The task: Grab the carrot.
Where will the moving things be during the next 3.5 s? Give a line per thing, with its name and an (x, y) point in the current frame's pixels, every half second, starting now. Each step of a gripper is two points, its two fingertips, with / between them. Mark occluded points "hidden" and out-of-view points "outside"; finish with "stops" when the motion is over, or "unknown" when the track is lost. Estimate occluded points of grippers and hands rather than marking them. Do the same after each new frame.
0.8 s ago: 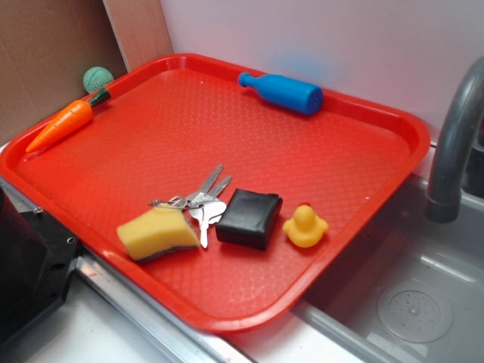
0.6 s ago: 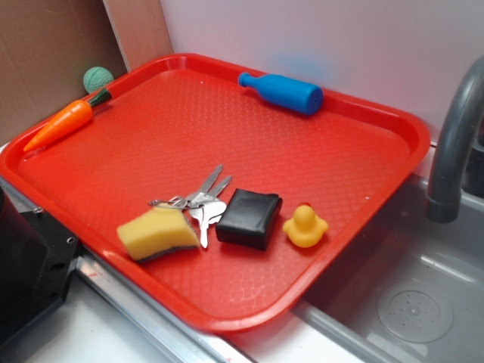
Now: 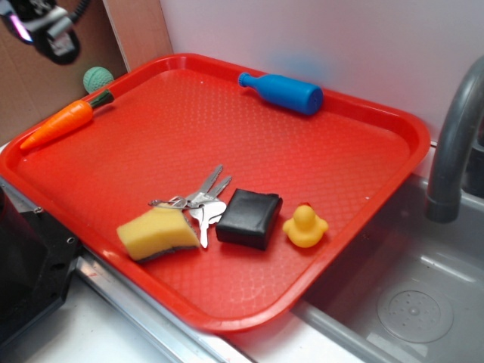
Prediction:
orange toy carrot: (67, 122) (67, 122) (67, 122) (68, 121) (75, 124) (85, 135) (81, 131) (59, 99)
robot's right gripper: (52, 41)/(78, 57) (77, 73)/(99, 94) (74, 95)/(95, 111) (71, 98)/(93, 116) (76, 108)/(96, 127) (105, 128)/(126, 149) (110, 132)/(128, 145) (85, 99)/(108, 108)

